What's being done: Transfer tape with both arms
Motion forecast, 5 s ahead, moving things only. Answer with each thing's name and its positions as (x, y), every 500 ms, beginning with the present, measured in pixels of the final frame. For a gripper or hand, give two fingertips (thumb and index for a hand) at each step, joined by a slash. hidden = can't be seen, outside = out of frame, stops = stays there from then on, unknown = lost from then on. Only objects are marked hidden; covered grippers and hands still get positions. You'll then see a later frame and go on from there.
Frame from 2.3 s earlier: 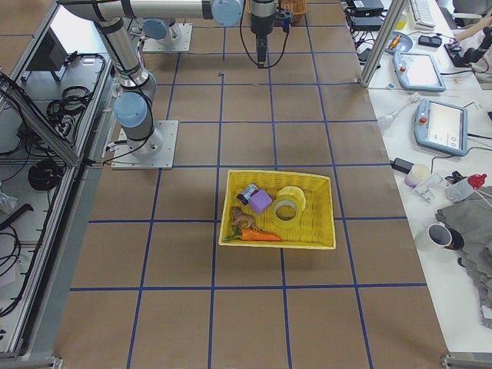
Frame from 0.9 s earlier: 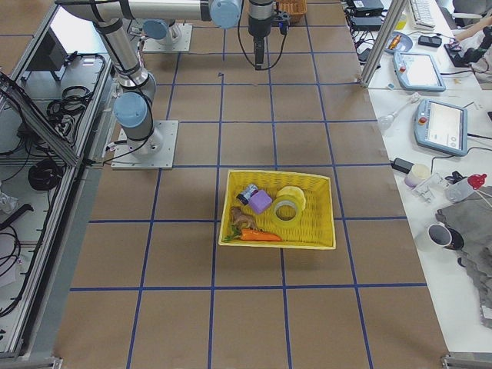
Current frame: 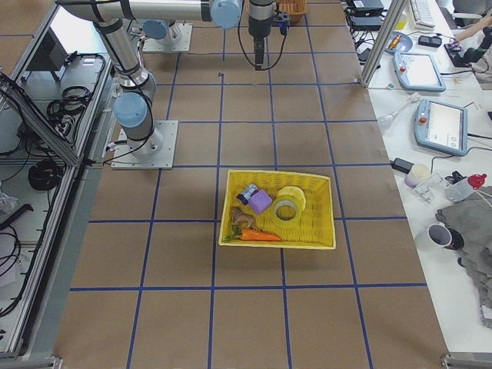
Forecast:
yellow tape roll: (286, 213) (286, 213) (286, 213) (286, 213) (286, 213) (286, 213) (287, 211) (288, 208) (289, 163) (289, 109) (289, 80)
robot's right gripper: (257, 55)/(258, 70) (260, 56)/(261, 71) (278, 76)/(279, 92) (289, 136)/(288, 156) (288, 180)/(286, 201) (287, 192)/(285, 213) (286, 198)/(284, 211) (288, 195)/(288, 200) (292, 150)/(291, 155) (293, 86)/(292, 89) (295, 69)/(293, 72)

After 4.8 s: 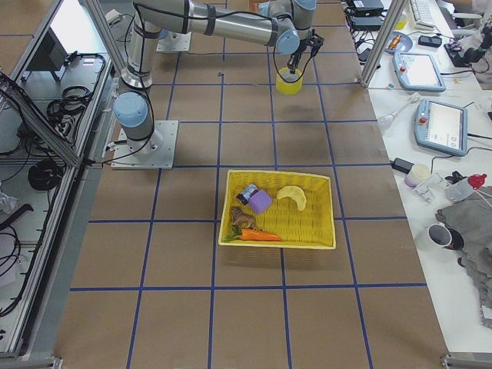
yellow tape roll: (289, 81) (286, 80) (280, 81) (274, 82) stops
human hand: outside outside outside outside outside outside (433, 3)/(426, 2) (442, 12)/(436, 12) (455, 26)/(451, 29) stops
robot's left gripper: outside outside outside outside outside outside outside (265, 12)/(272, 22) (255, 58)/(267, 65) (255, 70)/(266, 77) (259, 75)/(265, 79)
robot's right gripper: (294, 71)/(292, 74) (291, 67)/(289, 70) (281, 67)/(279, 69) (279, 68)/(274, 72) (290, 52)/(279, 64) (288, 60)/(284, 75) (276, 59)/(276, 74) stops

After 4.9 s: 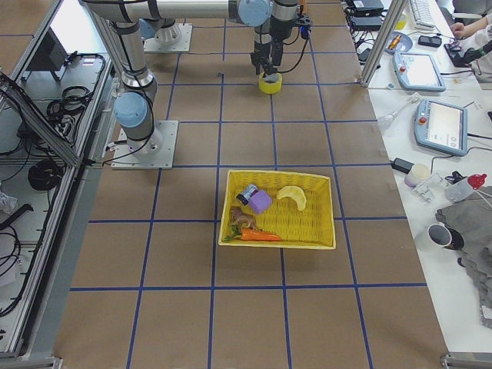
yellow tape roll: (270, 82) (274, 76) (279, 69) hidden hidden hidden hidden hidden hidden hidden hidden
robot's left gripper: (258, 75)/(265, 79) (262, 76)/(265, 78) (271, 64)/(274, 66) (278, 22)/(279, 25) outside outside outside outside outside outside outside
robot's right gripper: (273, 58)/(273, 73) (273, 58)/(273, 73) (273, 58)/(273, 72) (273, 58)/(273, 72) (273, 58)/(273, 72) (273, 58)/(273, 72) (273, 59)/(273, 73) (273, 59)/(272, 73) (273, 58)/(272, 72) (268, 49)/(269, 63) (263, 53)/(264, 67)

